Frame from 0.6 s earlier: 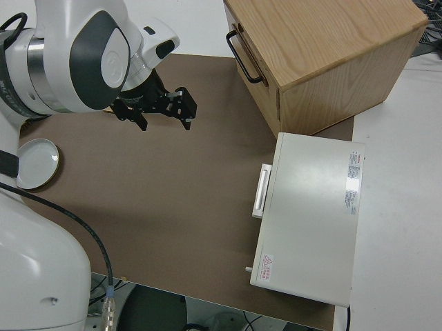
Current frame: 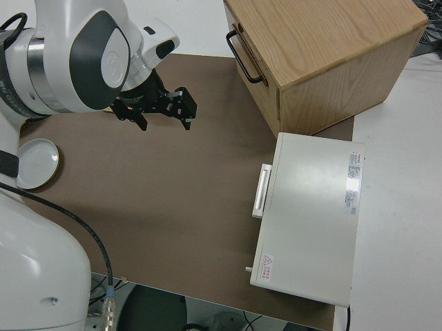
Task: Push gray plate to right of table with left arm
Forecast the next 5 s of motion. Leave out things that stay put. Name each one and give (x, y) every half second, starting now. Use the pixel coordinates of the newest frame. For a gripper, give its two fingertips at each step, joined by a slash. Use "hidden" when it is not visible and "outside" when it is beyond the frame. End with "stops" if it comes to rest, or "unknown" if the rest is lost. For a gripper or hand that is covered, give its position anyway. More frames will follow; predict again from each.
gray plate: (35, 164) (35, 164) (35, 164) (35, 164) (35, 164) (35, 164) (35, 164) (35, 164) (35, 164) (39, 165) (51, 168)
left gripper: outside outside outside outside outside outside (9, 159)/(7, 163) (13, 161)/(12, 164) (18, 162)/(16, 165) (24, 164)/(22, 167) (33, 168)/(31, 171)

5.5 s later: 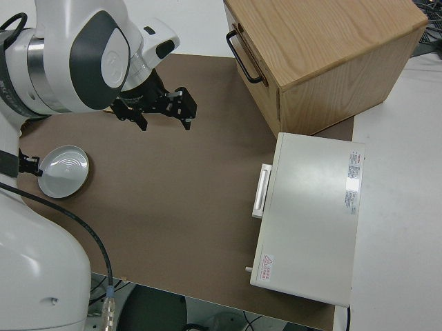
gray plate: (64, 172) (85, 179) (107, 186) (124, 190) (139, 194) stops
left gripper: (42, 172)/(41, 175) (63, 180)/(61, 184) (84, 189)/(82, 192) (99, 194)/(98, 197) (114, 198)/(111, 201) (117, 195)/(104, 201) (91, 179)/(84, 184) (70, 166)/(68, 171) outside outside outside

